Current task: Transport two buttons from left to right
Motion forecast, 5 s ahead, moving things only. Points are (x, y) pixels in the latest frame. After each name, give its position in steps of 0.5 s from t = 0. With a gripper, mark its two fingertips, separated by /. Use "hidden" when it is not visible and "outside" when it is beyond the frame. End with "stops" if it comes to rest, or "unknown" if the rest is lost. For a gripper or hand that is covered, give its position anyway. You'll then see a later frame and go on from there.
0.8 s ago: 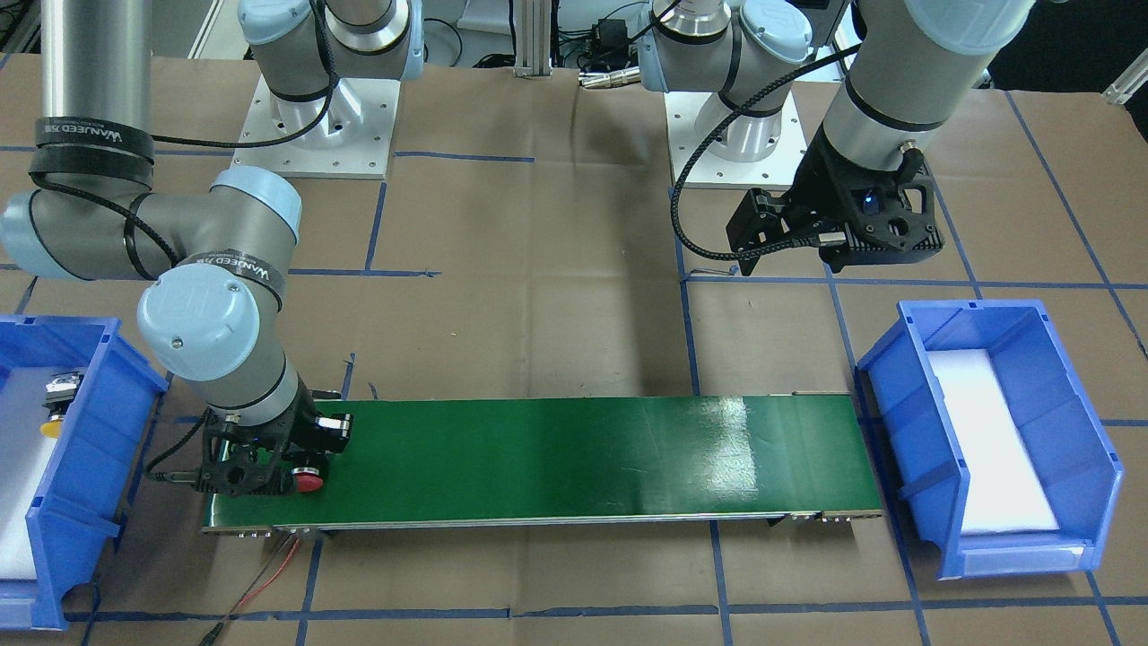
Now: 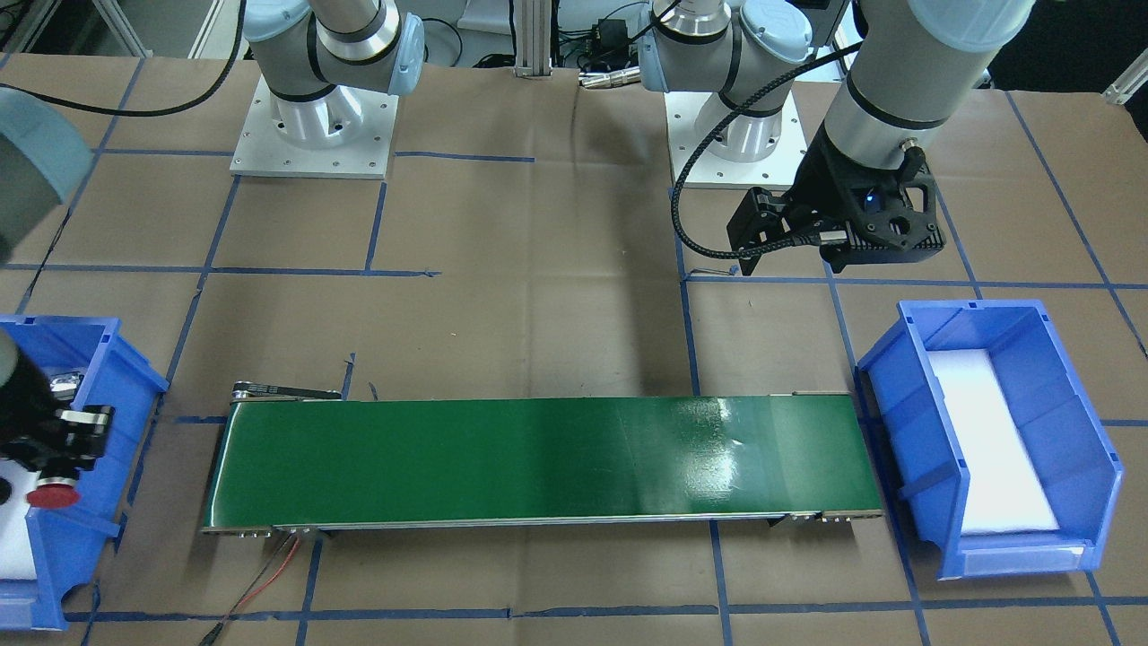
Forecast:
red push button: (56, 483) hidden hidden (0, 506) (4, 511) stops
robot's right gripper: (85, 462)/(38, 462) outside outside (11, 489)/outside (28, 498)/outside (26, 511)/outside (28, 508)/outside outside (126, 343)/(30, 360) (281, 239)/(192, 242) (351, 237)/(266, 232)

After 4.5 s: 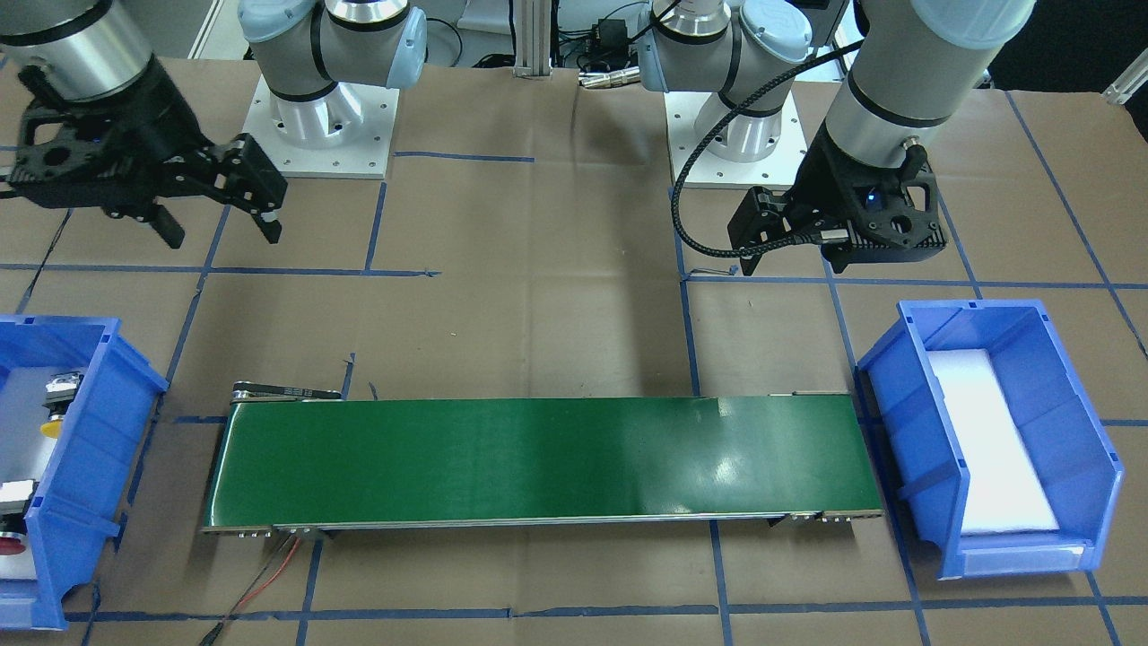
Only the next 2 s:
robot's right gripper: (274, 241)/(185, 245) (351, 237)/(265, 231) stops

